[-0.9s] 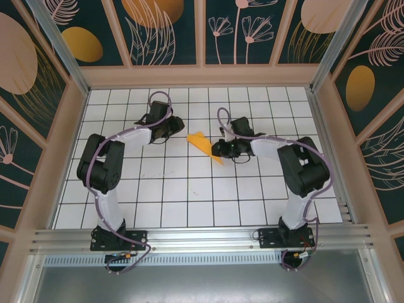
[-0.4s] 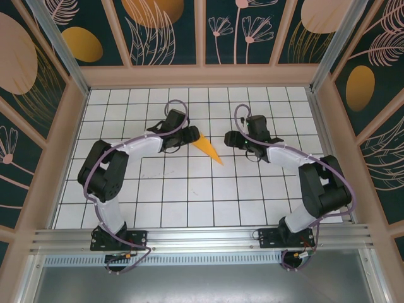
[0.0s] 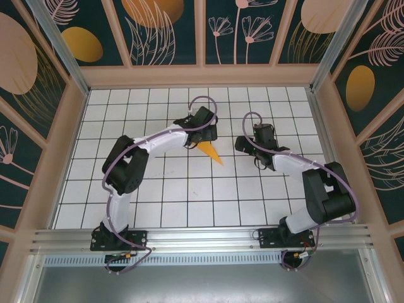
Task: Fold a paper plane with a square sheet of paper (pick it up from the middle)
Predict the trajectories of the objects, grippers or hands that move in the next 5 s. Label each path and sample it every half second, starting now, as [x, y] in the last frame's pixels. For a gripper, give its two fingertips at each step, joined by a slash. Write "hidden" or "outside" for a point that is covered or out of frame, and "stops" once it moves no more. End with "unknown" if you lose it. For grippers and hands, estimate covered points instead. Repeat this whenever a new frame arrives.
orange paper plane: [204, 145] [204, 145] [205, 146] [205, 148] [210, 147] [217, 146] stops
robot's left gripper: [192, 134]/[210, 132] [190, 139]/[206, 141] [188, 147]/[201, 145] [193, 153]/[202, 151] [200, 146]/[200, 146] [210, 133]/[210, 133] [213, 147]/[213, 147] stops
robot's right gripper: [240, 142]/[256, 146] [243, 139]/[258, 144] [241, 139]/[256, 144] [241, 139]/[256, 144] [241, 138]/[255, 144] [235, 132]/[247, 136] [228, 148]/[237, 151] [222, 152]/[229, 154] [224, 151]/[233, 153] [218, 155]/[226, 156] [220, 155]/[224, 155]

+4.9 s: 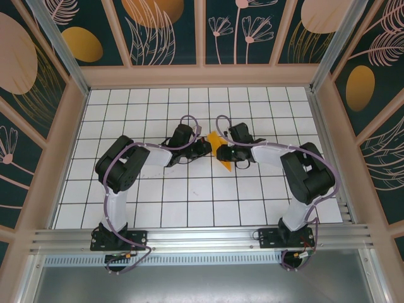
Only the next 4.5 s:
orange paper plane: [219, 149] [223, 141] [215, 119] [206, 119] stops
robot's left gripper: [212, 149]/[212, 149] [200, 145]/[206, 142] [164, 141]/[181, 134] [155, 149]/[173, 141] [154, 149]/[173, 142] [143, 135]/[163, 126] [105, 139]/[126, 127] [96, 148]/[118, 138] [106, 141]/[129, 136] [105, 141]/[128, 136]
robot's right gripper: [219, 155]/[225, 155] [225, 148]/[225, 148] [217, 125]/[217, 125] [209, 125]/[210, 125] [207, 125]/[210, 125] [208, 103]/[222, 104] [273, 107]/[294, 117] [286, 135]/[306, 145] [275, 135]/[297, 140] [275, 135]/[296, 139]

